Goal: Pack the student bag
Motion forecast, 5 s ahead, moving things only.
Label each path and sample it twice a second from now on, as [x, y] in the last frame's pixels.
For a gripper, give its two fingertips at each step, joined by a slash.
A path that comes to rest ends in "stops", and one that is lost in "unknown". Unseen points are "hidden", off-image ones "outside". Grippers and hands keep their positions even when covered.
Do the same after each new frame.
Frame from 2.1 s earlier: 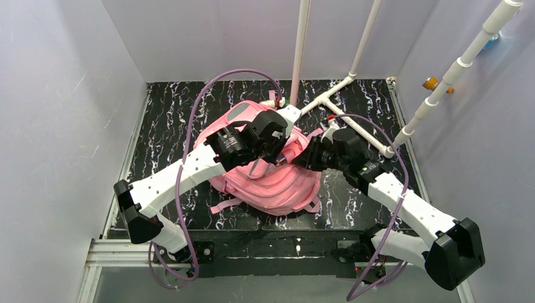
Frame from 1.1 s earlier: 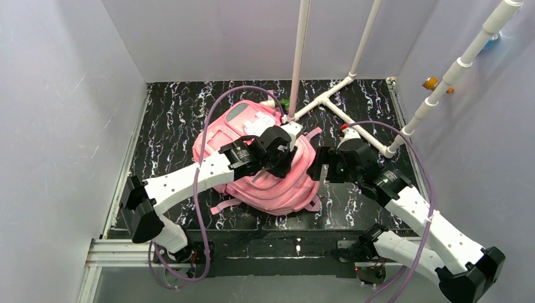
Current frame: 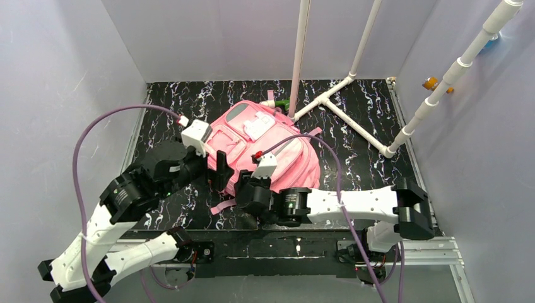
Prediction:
robot's left gripper: [209, 157]/[233, 169] [204, 161]/[228, 174] [204, 167]/[227, 181] [204, 167]/[227, 181] [199, 166]/[223, 179] [173, 165]/[200, 172] [208, 166]/[232, 171] [238, 165]/[253, 160] [251, 171]/[254, 166] [253, 165]/[254, 165] [237, 162]/[237, 162]
robot's right gripper: [235, 184]/[248, 183] [239, 190]/[250, 190] [240, 193]/[253, 193] [241, 189]/[255, 188] [243, 185]/[255, 184] [252, 177]/[253, 177] [261, 182]/[262, 182] [260, 183]/[260, 183] [260, 183]/[260, 183] [262, 182]/[262, 182] [262, 179]/[262, 179]

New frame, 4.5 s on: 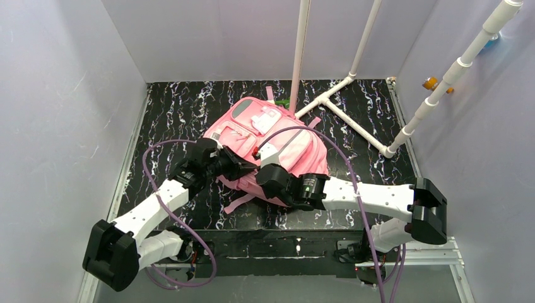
pink backpack: [266, 153] [256, 152] [250, 151] [250, 149] [250, 148] [250, 148] [250, 148] [250, 149] [251, 150] stops
robot's left gripper: [255, 166]/[255, 166] [238, 161]/[238, 161] [225, 157]/[225, 157] [225, 157]/[225, 157] [225, 158]/[225, 158] [225, 158]/[225, 158] [225, 158]/[225, 158] [226, 160]/[226, 160] [227, 161]/[227, 161] [222, 161]/[222, 161] [226, 163]/[234, 163]
robot's right gripper: [263, 182]/[263, 182] [261, 182]/[261, 182] [272, 184]/[274, 183] [234, 191]/[247, 182] [230, 182]/[242, 177] [235, 184]/[246, 180] [238, 177]/[245, 175] [246, 179]/[247, 179] [253, 177]/[253, 177] [286, 159]/[286, 158] [283, 162]/[284, 162]

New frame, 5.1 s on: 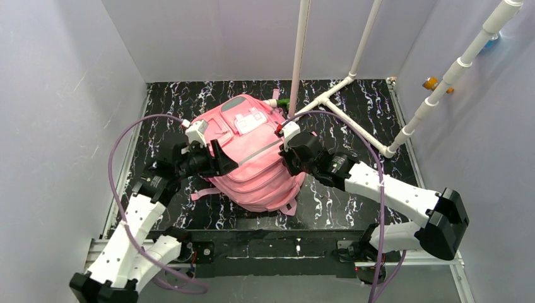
pink backpack: [248, 153] [244, 155] [242, 156] [241, 157] [234, 163] [220, 166] [207, 170] [220, 167] [226, 172] [219, 155] [217, 147]
robot's left gripper: [227, 163]/[236, 164] [247, 166]/[263, 183] [254, 160]/[265, 174] [257, 166]/[257, 166] [243, 173]/[243, 173] [231, 173]/[232, 174] [228, 175]/[229, 176] [234, 175]/[234, 175] [256, 172]/[256, 172] [240, 185]/[240, 186] [242, 140]/[245, 142]
robot's right gripper: [283, 162]/[283, 162] [275, 167]/[276, 167] [272, 171]/[272, 171] [272, 170]/[272, 169] [272, 158]/[273, 158] [252, 149]/[252, 148] [238, 147]/[238, 147] [238, 145]/[239, 145] [288, 139]/[288, 139] [273, 158]/[282, 154] [290, 155]/[308, 149]

